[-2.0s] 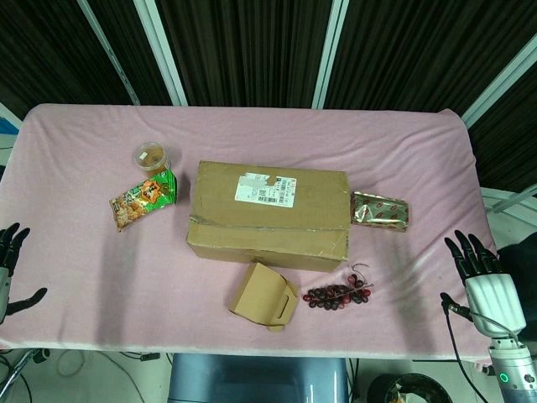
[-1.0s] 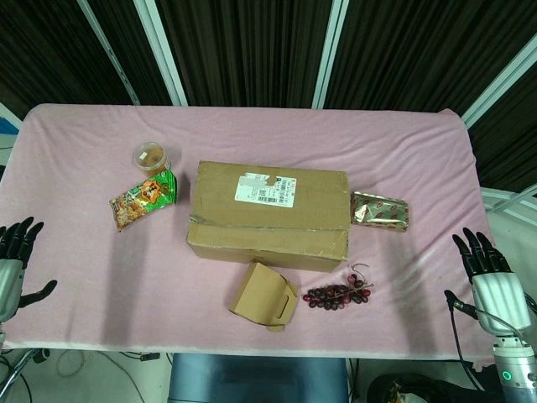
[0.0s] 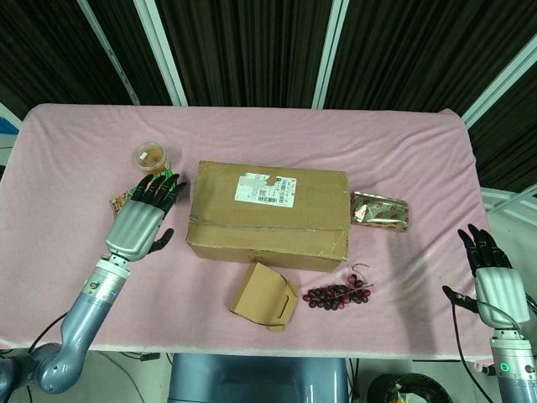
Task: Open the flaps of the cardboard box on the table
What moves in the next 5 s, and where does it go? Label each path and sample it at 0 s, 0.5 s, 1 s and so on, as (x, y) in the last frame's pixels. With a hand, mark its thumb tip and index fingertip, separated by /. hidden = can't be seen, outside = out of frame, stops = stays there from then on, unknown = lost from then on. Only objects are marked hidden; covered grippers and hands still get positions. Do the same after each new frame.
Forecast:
large cardboard box: (268, 216) (268, 216) (268, 216) (270, 214) (271, 197) (271, 195) (269, 212) stops
left robot hand: (171, 231)/(185, 184) (197, 230)/(214, 186) (211, 225)/(232, 179) (217, 193)/(239, 144) (217, 154)/(238, 102) (200, 151)/(214, 97) (156, 185)/(160, 127) (89, 240)/(77, 182) (53, 270)/(33, 214) stops
right robot hand: (445, 288)/(459, 231) (444, 287)/(461, 230) (446, 286)/(463, 229) (447, 285)/(468, 228) (448, 285)/(469, 228) (449, 285)/(469, 228) (450, 285)/(468, 228) (439, 285)/(452, 227) (403, 260)/(404, 209) (349, 210)/(335, 184) (320, 182)/(303, 168)

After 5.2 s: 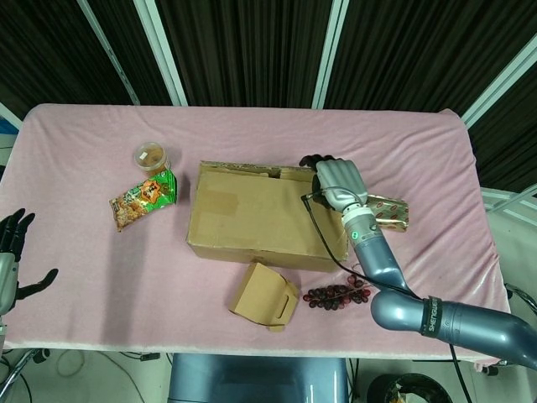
large cardboard box: (268, 216) (268, 216) (268, 216) (268, 218) (268, 219) (261, 221) (251, 226) (246, 229) (243, 230) (239, 234) (238, 246)
small brown carton with handle: (263, 296) (263, 296) (263, 296) (263, 297) (263, 297) (262, 299) (259, 302) (258, 305) (256, 307) (254, 312) (254, 313)
right robot hand: (316, 178)/(300, 165) (324, 179)/(309, 165) (322, 180)/(308, 167) (320, 182)/(305, 170) (308, 187)/(291, 173) (285, 194)/(264, 178) (264, 210)/(246, 185) (253, 231)/(238, 197) (244, 255)/(227, 216) (233, 277)/(214, 229) (228, 295)/(208, 231)

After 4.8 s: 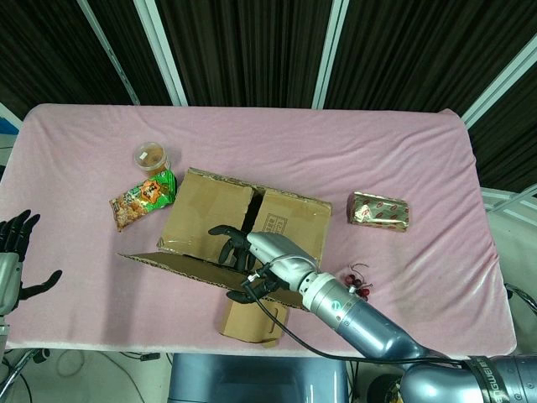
large cardboard box: (237, 239) (239, 258) (239, 265) (239, 265) (239, 265) (239, 265) (239, 265) (239, 265) (237, 265) (234, 263) (233, 263)
left robot hand: (60, 273)/(39, 216) (60, 273)/(39, 216) (63, 271)/(49, 214) (88, 253)/(91, 200) (149, 231)/(175, 197) (225, 236)/(248, 224) (250, 256)/(274, 252) (250, 259)/(271, 259) (244, 256)/(263, 252) (218, 241)/(241, 231) (175, 227)/(196, 214)
right robot hand: (229, 295)/(210, 232) (227, 296)/(206, 231) (273, 279)/(257, 214) (366, 260)/(362, 201) (423, 260)/(431, 207) (426, 257)/(439, 202) (430, 254)/(446, 199) (430, 254)/(446, 198) (428, 254)/(444, 199) (425, 256)/(441, 200) (421, 259)/(434, 204)

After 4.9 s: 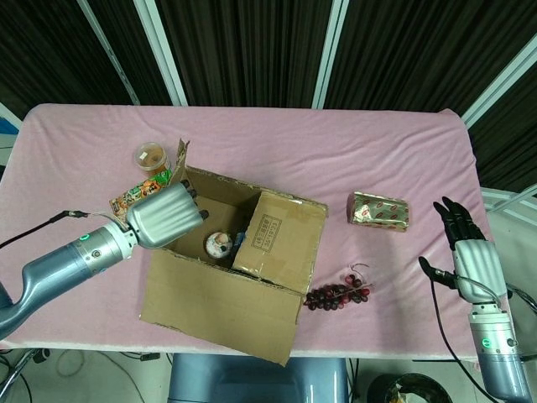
left robot hand: (185, 228)/(206, 215) (136, 222)/(156, 208) (95, 225)/(113, 193) (65, 251)/(64, 197) (55, 269)/(39, 214) stops
right robot hand: (421, 259)/(435, 203) (419, 261)/(431, 206) (416, 262)/(426, 207) (397, 254)/(394, 201) (345, 247)/(319, 205) (278, 247)/(252, 221) (237, 249)/(224, 232) (242, 248)/(232, 234) (247, 243)/(235, 226) (265, 236)/(253, 218) (282, 235)/(267, 212)

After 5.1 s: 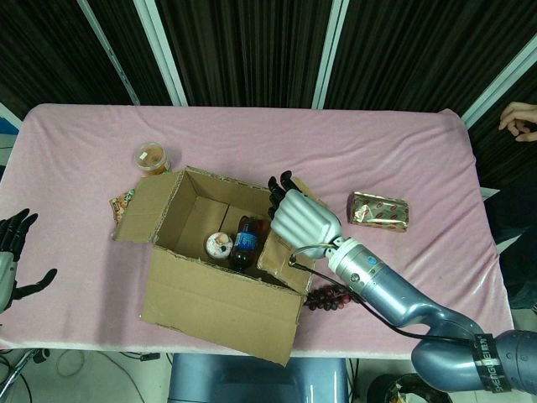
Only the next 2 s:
right robot hand: (285, 235)/(270, 211) (314, 238)/(301, 212) (341, 243)/(326, 217) (369, 252)/(352, 224) (400, 260)/(379, 227)
human hand: (518, 139)/(500, 128) (506, 161)/(487, 151) (532, 178)/(521, 167) (534, 172)/(525, 165) (535, 172)/(527, 166)

